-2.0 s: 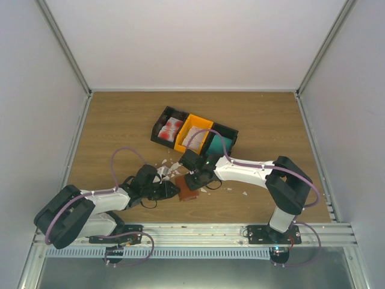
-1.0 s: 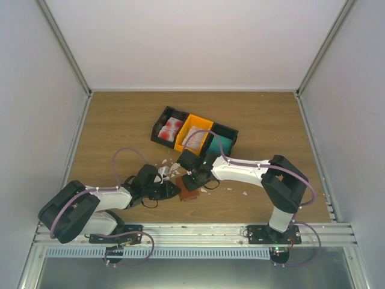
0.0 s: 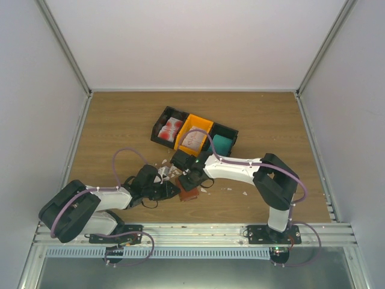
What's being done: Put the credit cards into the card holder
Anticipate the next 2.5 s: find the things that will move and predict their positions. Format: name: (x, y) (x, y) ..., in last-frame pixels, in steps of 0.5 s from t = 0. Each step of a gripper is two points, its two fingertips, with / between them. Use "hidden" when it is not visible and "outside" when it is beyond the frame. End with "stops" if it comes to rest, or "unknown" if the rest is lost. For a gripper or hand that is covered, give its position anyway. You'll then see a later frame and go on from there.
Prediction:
robot's left gripper: (178, 192)/(180, 191) (178, 192)/(180, 191) (178, 192)/(180, 191) (178, 192)/(180, 191) (178, 191)/(181, 191) (163, 171)/(177, 168)
robot's right gripper: (188, 185)/(189, 184) (189, 186)/(189, 186) (189, 186)/(189, 186) (189, 187)/(189, 187) (185, 189)/(189, 187) (193, 165)/(207, 161)

